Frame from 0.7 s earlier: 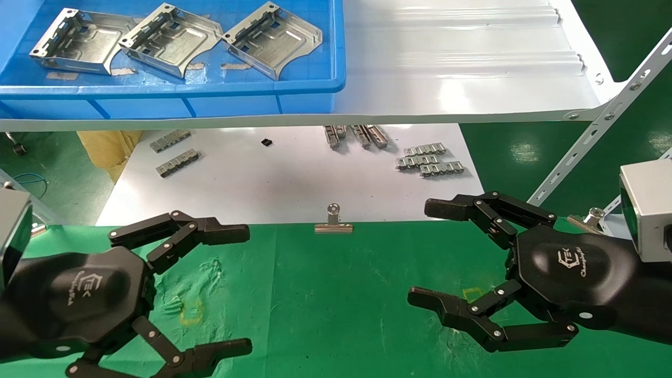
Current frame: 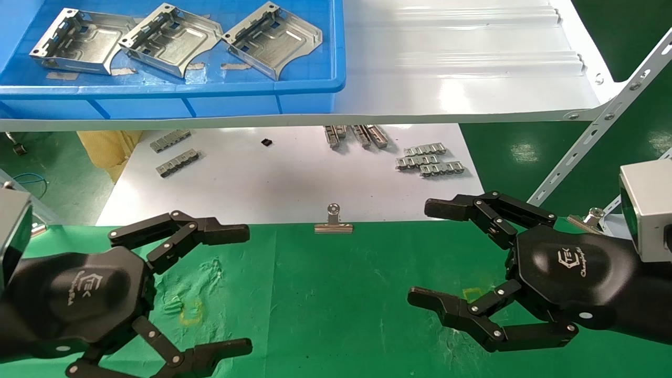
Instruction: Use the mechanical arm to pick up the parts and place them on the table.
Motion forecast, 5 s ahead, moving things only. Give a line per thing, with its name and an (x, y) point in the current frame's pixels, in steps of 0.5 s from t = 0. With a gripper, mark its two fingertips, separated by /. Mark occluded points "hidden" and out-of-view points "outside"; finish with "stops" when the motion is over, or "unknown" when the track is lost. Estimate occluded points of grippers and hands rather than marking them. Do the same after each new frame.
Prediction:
silver metal bracket: (84, 42) (84, 42) (84, 42) (84, 42) (84, 42) (84, 42) (84, 42) (84, 42) (79, 23) (104, 7) (174, 90)
left gripper: (249, 232)/(251, 345) (231, 154)/(249, 240) (199, 67)/(234, 121) (155, 4)/(188, 22) (123, 0)/(135, 4) (94, 1)/(99, 8) (89, 15)/(92, 23) (84, 29)/(85, 37) (70, 16)/(71, 22) (92, 4)/(94, 11) (163, 59)/(176, 73)
right gripper: (425, 207)/(408, 296) (419, 211)/(404, 288) (411, 219)/(399, 274) (403, 232)/(398, 255) (402, 238)/(399, 248) stops

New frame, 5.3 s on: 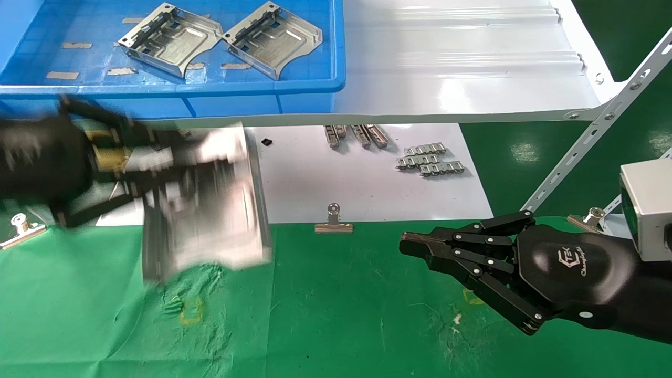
silver metal bracket: (205, 204) (193, 320) (175, 325) (181, 323) stops
left gripper: (206, 140)/(232, 165) (213, 272)/(223, 289) (192, 285)/(202, 298) (197, 286)/(207, 297) (197, 281)/(205, 295) (203, 251)/(204, 291) (216, 216)/(224, 287) (225, 219)/(232, 303) (235, 222)/(241, 315) (243, 228)/(247, 331) (248, 232)/(250, 342)
right gripper: (402, 238)/(400, 248) (402, 238)/(400, 248) (402, 238)/(400, 248) (402, 238)/(400, 248) (402, 238)/(400, 248) (402, 238)/(400, 248) (402, 238)/(399, 248) (406, 227)/(397, 263) (416, 214)/(402, 282) (423, 208)/(407, 294) (425, 207)/(408, 296)

